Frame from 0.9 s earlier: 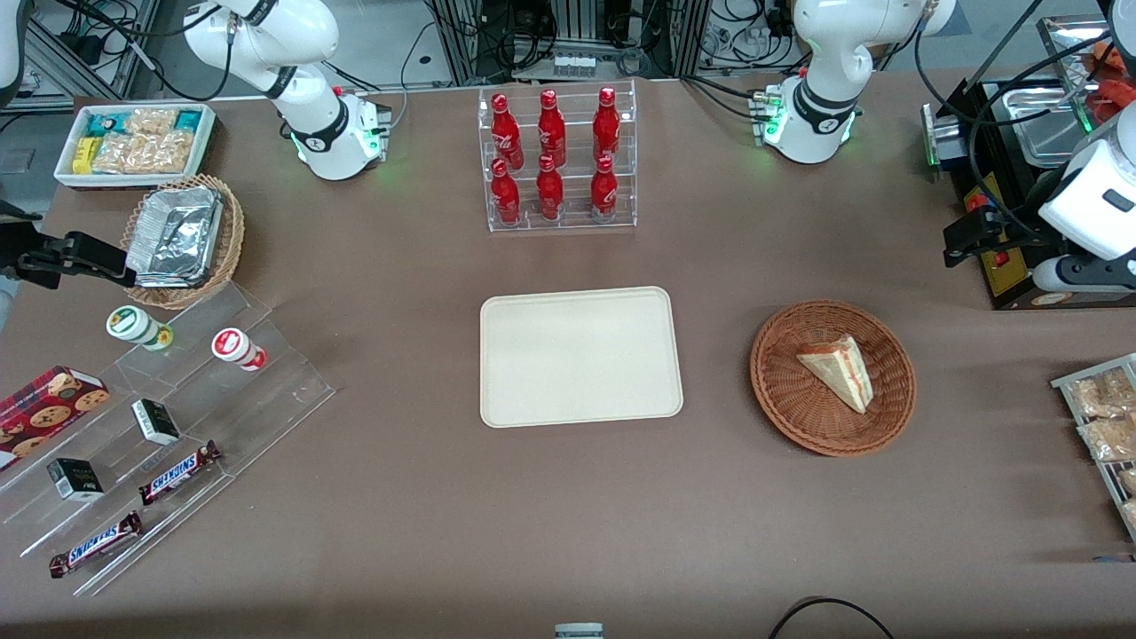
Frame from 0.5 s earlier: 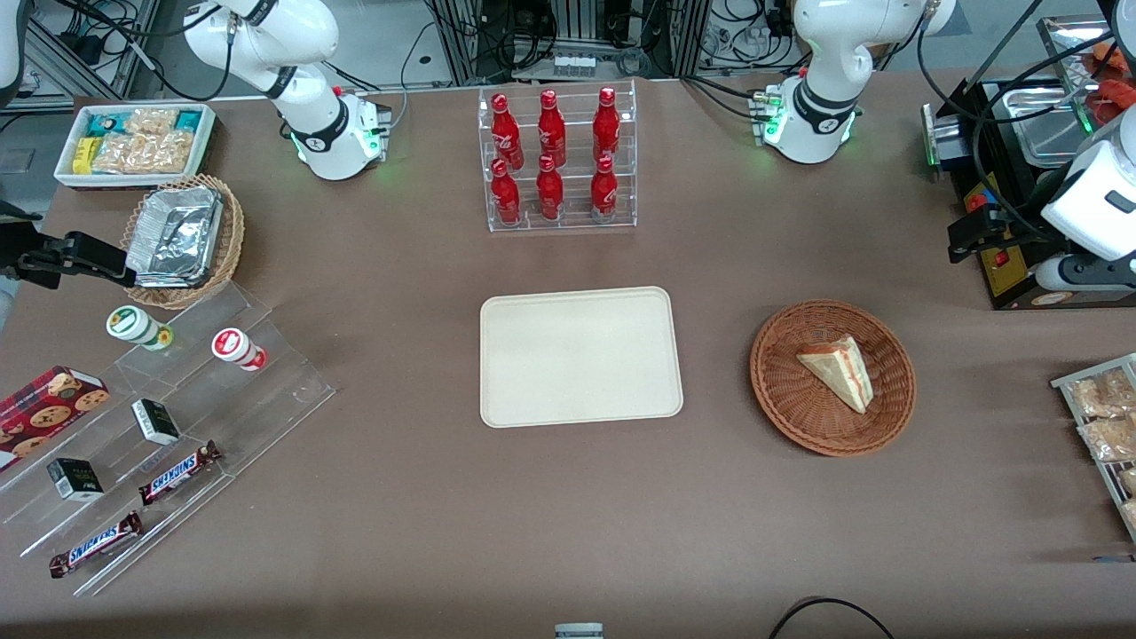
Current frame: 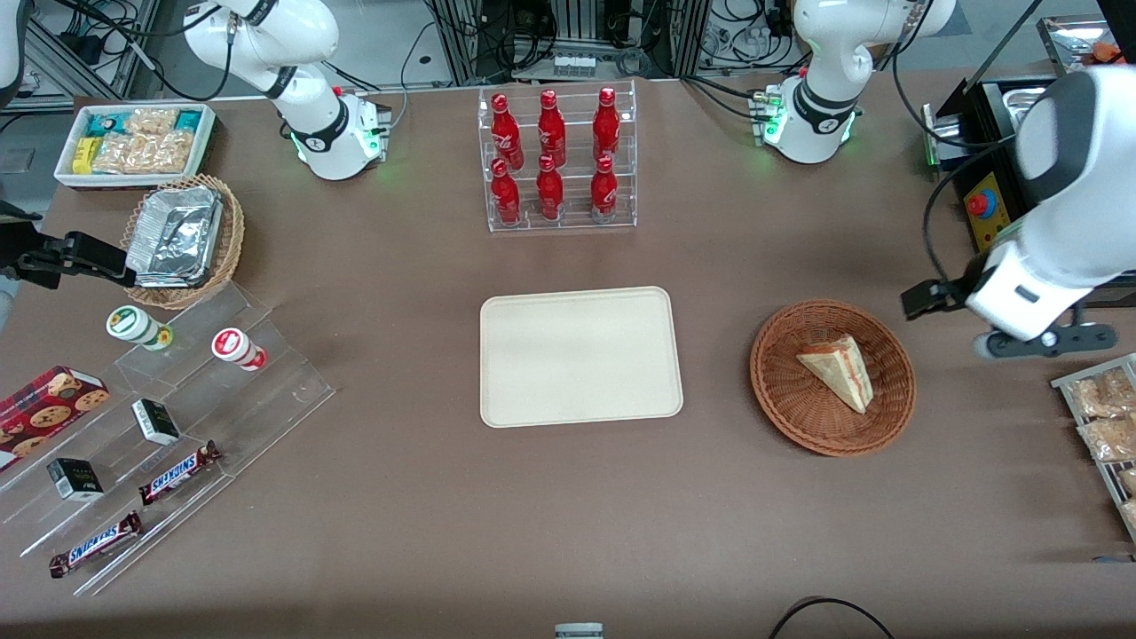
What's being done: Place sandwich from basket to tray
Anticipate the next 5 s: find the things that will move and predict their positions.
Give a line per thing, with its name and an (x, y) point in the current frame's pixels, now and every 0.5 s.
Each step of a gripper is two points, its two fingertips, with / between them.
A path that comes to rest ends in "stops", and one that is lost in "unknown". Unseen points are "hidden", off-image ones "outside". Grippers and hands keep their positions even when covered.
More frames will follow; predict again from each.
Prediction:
triangular sandwich: (840, 371) (840, 371) (840, 371) (840, 371) (840, 371) (844, 374) (768, 371) (684, 367) (620, 363) (603, 360) (586, 358)
right gripper: (907, 314)/(905, 295) (855, 342)/(848, 328) (845, 350)/(854, 344) (836, 358)/(861, 361) (828, 365)/(868, 377) (835, 364)/(874, 378) (758, 364)/(793, 373) (673, 365)/(703, 366) (607, 365)/(634, 361) (590, 361)/(617, 358) (574, 358)/(600, 354)

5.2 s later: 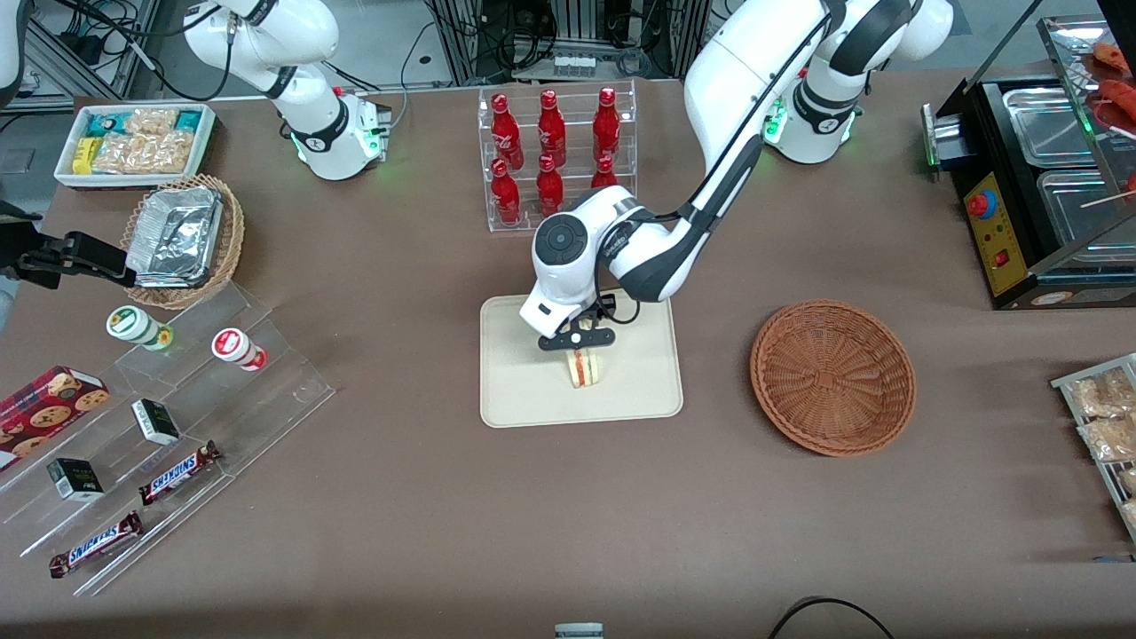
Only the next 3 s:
right gripper: (568, 357)/(595, 353) (635, 338)/(666, 332) (701, 319)/(738, 311) (801, 291)/(824, 277) (908, 260)/(914, 241) (953, 249)/(951, 225) (935, 256)/(934, 231)

